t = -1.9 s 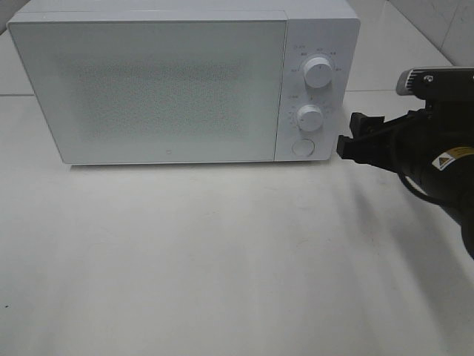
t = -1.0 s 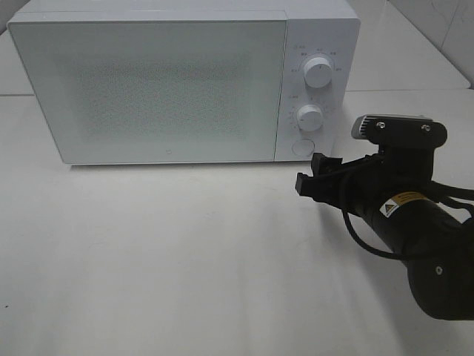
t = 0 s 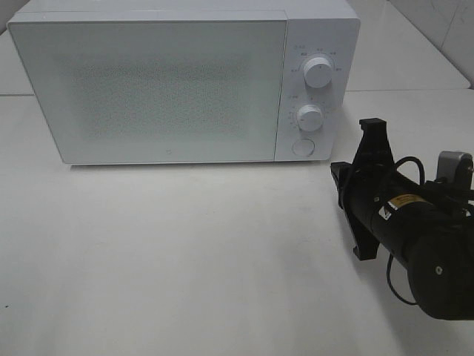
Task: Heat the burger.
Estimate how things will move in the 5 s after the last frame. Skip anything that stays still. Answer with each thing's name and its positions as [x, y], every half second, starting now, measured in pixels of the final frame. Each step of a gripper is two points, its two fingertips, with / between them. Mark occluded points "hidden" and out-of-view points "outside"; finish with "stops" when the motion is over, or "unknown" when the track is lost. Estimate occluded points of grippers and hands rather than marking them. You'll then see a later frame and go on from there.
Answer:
white microwave door: [152, 91] [152, 91] [152, 91] [152, 91] [152, 91] [152, 91] [151, 98] [145, 113] [106, 156] [95, 164] [90, 168]
right gripper: [333, 165]/[334, 171] [310, 153]/[310, 159] [300, 151]/[301, 157] [298, 152]/[299, 158] [303, 147]/[304, 153] [301, 146]/[302, 151] [299, 143]/[300, 149] [298, 141]/[299, 147] [298, 141]/[299, 147] [292, 145]/[293, 151] [295, 144]/[296, 150]

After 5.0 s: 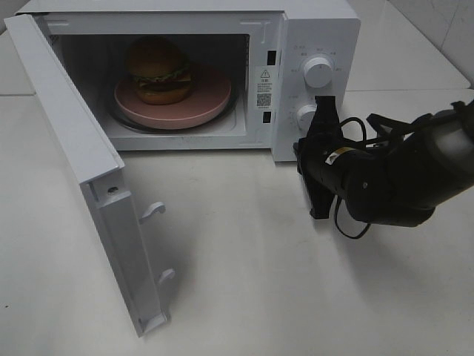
right gripper: [295, 144]/[296, 150] [284, 162]/[287, 168] [270, 177]/[274, 182] [275, 186]/[281, 193] [286, 193]/[291, 202] [294, 192]/[295, 200] [279, 168]/[277, 175] [246, 152]/[244, 161] [209, 150]/[210, 161] [198, 141]/[198, 156] [192, 131]/[193, 150]

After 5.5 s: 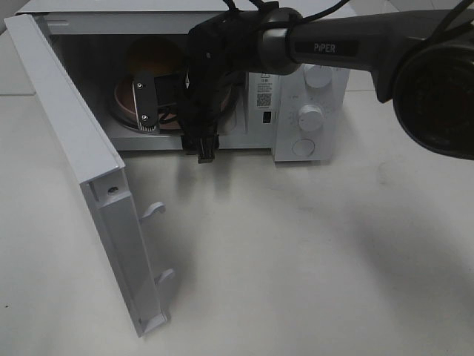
pink plate: [173, 96] [182, 97] [184, 103] [177, 116] [180, 124] [189, 132] [207, 134] [240, 151] [273, 169] [328, 178] [404, 171]
burger with lettuce and cheese: [159, 70] [169, 70] [169, 75] [157, 88] [159, 99] [165, 107] [182, 103] [213, 115] [245, 127] [299, 132] [379, 122]
right gripper: [186, 121]/[187, 143] [189, 122]/[191, 136] [189, 128]/[191, 137] [186, 141]/[188, 149] [193, 150]/[194, 158] [207, 161]/[209, 170] [230, 169]/[232, 177] [270, 196]/[275, 206] [310, 223]/[317, 235] [366, 240]/[374, 254] [440, 230]/[444, 244]

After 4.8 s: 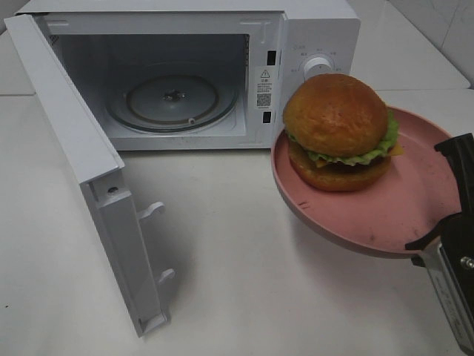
pink plate: [370, 181] [443, 161] [473, 160] [473, 190] [473, 211] [473, 231] [473, 223] stops
burger with lettuce and cheese: [340, 133] [427, 113] [473, 125] hidden hidden hidden hidden hidden hidden hidden hidden
right gripper: [406, 246]/[413, 261] [473, 213]/[473, 226] [473, 209]/[473, 222] [470, 213]/[470, 225] [461, 217]/[462, 229] [453, 224]/[454, 237] [465, 221]/[463, 234] [463, 233]/[458, 247] [459, 217]/[441, 240] outside outside

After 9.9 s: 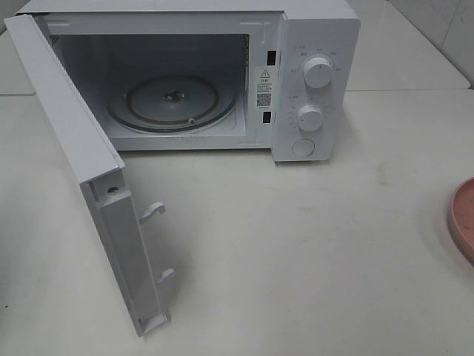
white microwave door: [90, 168] [90, 168] [90, 168] [96, 164] [151, 104] [152, 98] [152, 92] stops
left gripper: outside outside [5, 140]/[10, 144] [40, 113]/[46, 116] [101, 80]/[108, 83] [144, 85]/[151, 87] [188, 78]/[196, 80] [211, 78]/[218, 80] [245, 122]/[253, 125] [195, 177]/[204, 180] [145, 231]/[154, 235]

